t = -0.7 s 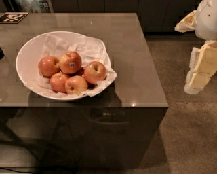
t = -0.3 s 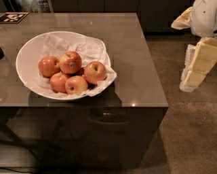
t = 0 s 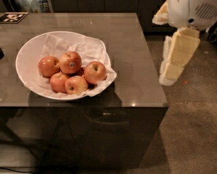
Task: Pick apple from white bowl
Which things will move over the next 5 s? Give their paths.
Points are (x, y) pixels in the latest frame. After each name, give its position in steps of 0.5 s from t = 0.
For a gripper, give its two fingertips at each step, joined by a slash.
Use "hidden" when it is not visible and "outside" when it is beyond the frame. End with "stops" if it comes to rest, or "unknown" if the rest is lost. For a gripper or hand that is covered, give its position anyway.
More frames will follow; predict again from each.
robot gripper: (166, 84)/(153, 21) (125, 73)/(121, 20) (107, 67)/(107, 21) (96, 65)/(98, 23) (84, 63)/(86, 27) (79, 65)/(83, 30) (78, 67)/(82, 34) (74, 70)/(78, 40) (72, 72)/(76, 44) (72, 74)/(77, 47) (71, 76)/(76, 49)

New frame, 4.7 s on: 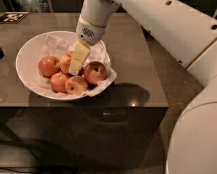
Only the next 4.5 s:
red apple with sticker: (71, 63) (71, 63) (71, 63) (71, 63) (71, 63) (70, 63) (70, 62) (67, 56) (58, 39) (44, 14)
robot gripper: (73, 74)/(78, 48) (70, 77)/(75, 50) (68, 79)/(73, 51) (66, 80)/(71, 53) (65, 79)/(71, 55) (67, 75)/(71, 57) (67, 73)/(71, 56) (64, 68)/(68, 51) (56, 54)/(60, 35) (44, 31)/(48, 11)

